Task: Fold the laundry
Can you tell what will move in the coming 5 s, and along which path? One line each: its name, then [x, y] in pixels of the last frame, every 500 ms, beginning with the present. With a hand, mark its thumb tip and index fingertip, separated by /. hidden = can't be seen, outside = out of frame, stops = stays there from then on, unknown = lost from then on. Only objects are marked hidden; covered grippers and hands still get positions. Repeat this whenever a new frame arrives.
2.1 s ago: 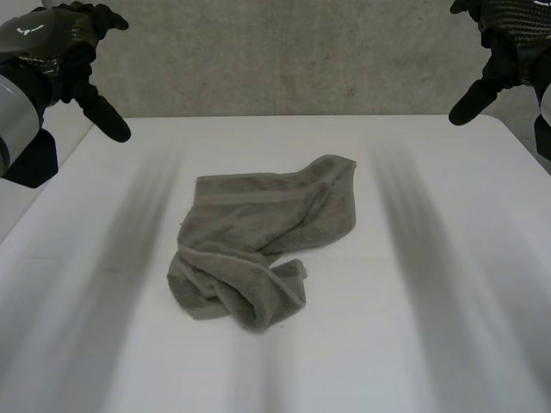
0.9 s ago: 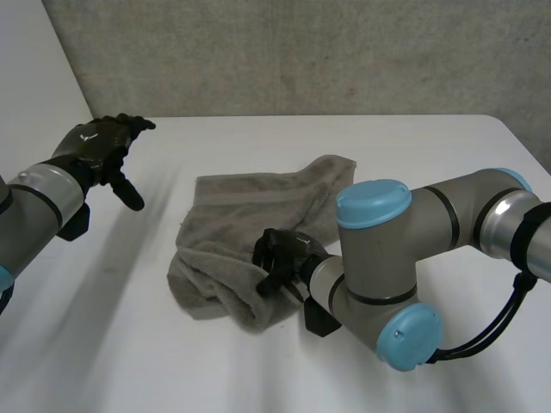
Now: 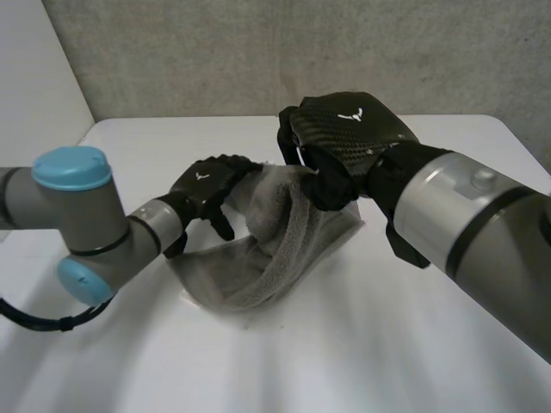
gray towel: [271, 237] [287, 252] [314, 186] [293, 158] [297, 207] [297, 219] [297, 231] [260, 206] [297, 212] [284, 198] [288, 94]
left robot hand: [230, 237]/[261, 167] [246, 218]/[264, 173] [211, 62]/[224, 36] [216, 143]/[232, 116] [215, 223]/[243, 192] [215, 208]/[242, 179] [215, 175]/[238, 155] [202, 125]/[221, 106] [155, 197]/[170, 175] [172, 170]/[185, 150] [152, 118]/[166, 96]
right robot hand: [308, 186]/[293, 165] [331, 201]/[313, 179] [408, 136]/[393, 113] [399, 157]/[384, 130] [394, 250]/[379, 197] [400, 272]/[389, 205] [407, 284]/[400, 218] [365, 255]/[362, 229] [460, 167]/[440, 140] [434, 151]/[416, 129] [437, 110]/[419, 86]

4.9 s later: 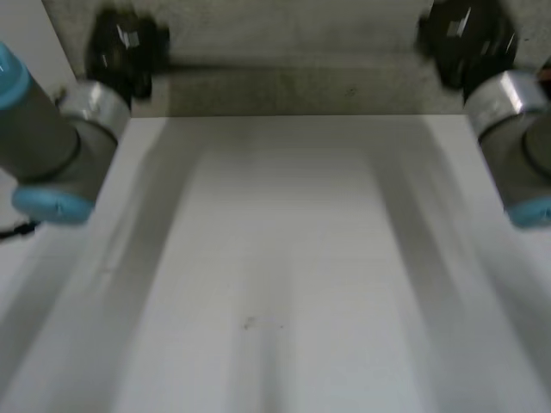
gray towel: [288, 65] [286, 207] [287, 211] [289, 218] [290, 241] [290, 244] [289, 239] [310, 240] [318, 239] [291, 246] [293, 246]
left robot hand: [148, 88]/[162, 65] [169, 241]/[183, 223] [146, 250]/[161, 230] [128, 253]/[143, 233] [133, 235]/[145, 218] [141, 218]/[161, 187] [138, 223]/[166, 165] [136, 237]/[167, 168] [134, 240]/[166, 169] [136, 244]/[169, 171] [235, 256]/[264, 182]
right robot hand: [443, 76]/[424, 52] [415, 245]/[399, 219] [435, 251]/[422, 230] [451, 253]/[439, 235] [449, 234]/[435, 219] [438, 210]/[424, 183] [450, 242]/[428, 194] [491, 254]/[470, 217] [394, 211]/[372, 186] [214, 271]/[190, 253] [361, 270]/[343, 216]

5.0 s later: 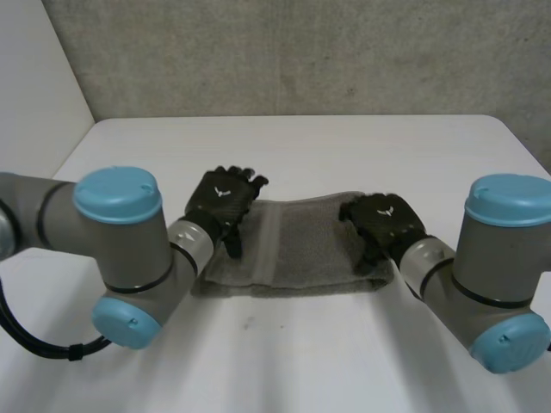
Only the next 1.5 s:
gray towel: [293, 246] [297, 247] [281, 252] [265, 256]
left robot hand: [235, 256]/[264, 182] [214, 277]/[241, 213] [220, 279]/[240, 213] [227, 281]/[238, 213]
right robot hand: [361, 270]/[343, 216] [386, 267]/[368, 237] [351, 270]/[331, 227] [317, 274]/[293, 216]

